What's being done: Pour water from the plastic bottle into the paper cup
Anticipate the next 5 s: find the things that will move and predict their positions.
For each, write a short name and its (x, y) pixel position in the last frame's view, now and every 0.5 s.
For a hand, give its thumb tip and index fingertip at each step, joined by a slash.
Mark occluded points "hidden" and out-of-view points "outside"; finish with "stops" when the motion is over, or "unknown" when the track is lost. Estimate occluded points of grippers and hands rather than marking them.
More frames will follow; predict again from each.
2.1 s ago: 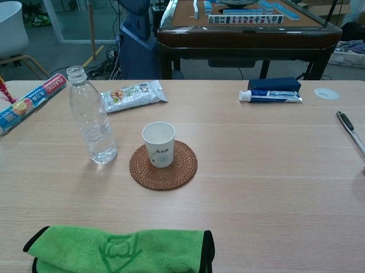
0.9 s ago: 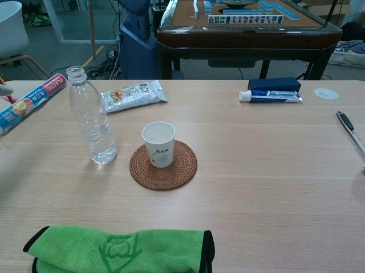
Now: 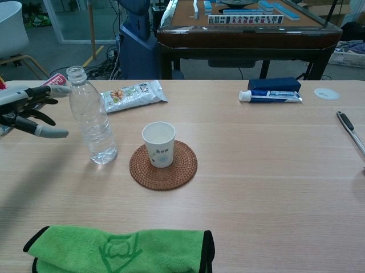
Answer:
clear plastic bottle: (92, 118) (92, 118) (92, 118) (92, 118) (92, 118) (92, 119) (95, 113) (99, 108) (104, 111) (105, 114) (101, 111)
five-fingered robot hand: (67, 134)/(72, 91) (87, 131)/(86, 95) (96, 130)/(93, 95) (106, 129)/(100, 98) (109, 128)/(99, 101) (110, 126)/(97, 105) (113, 125)/(104, 100) (113, 127)/(112, 96) (114, 131)/(120, 96) (113, 134)/(123, 97) (107, 131)/(120, 96)

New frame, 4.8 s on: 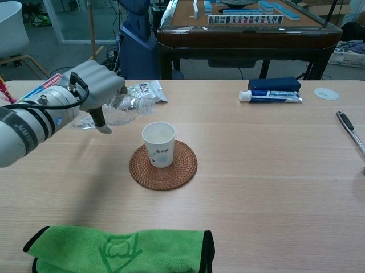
clear plastic bottle: (103, 111) (97, 109) (97, 110) (98, 109) (97, 108) (98, 108) (101, 113) (106, 123) (107, 117) (87, 98) (64, 99)
five-fingered robot hand: (111, 132)/(123, 96) (100, 131)/(117, 96) (100, 132)/(118, 98) (98, 132)/(118, 99) (95, 131)/(117, 99) (96, 132)/(118, 100) (100, 136)/(121, 103) (112, 143)/(124, 106) (117, 136)/(119, 98) (108, 110)/(95, 83) (88, 104)/(69, 84)

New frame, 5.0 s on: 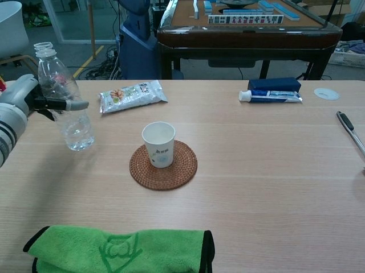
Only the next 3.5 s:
clear plastic bottle: (64, 99) (66, 110) (70, 116) (71, 122) (74, 125) (69, 125) stops
five-fingered robot hand: (88, 104)/(69, 84) (89, 113)/(68, 97) (91, 125)/(74, 104) (92, 135)/(76, 108) (92, 134)/(76, 93) (70, 136)/(61, 94) (43, 144)/(39, 99) (14, 140)/(13, 82)

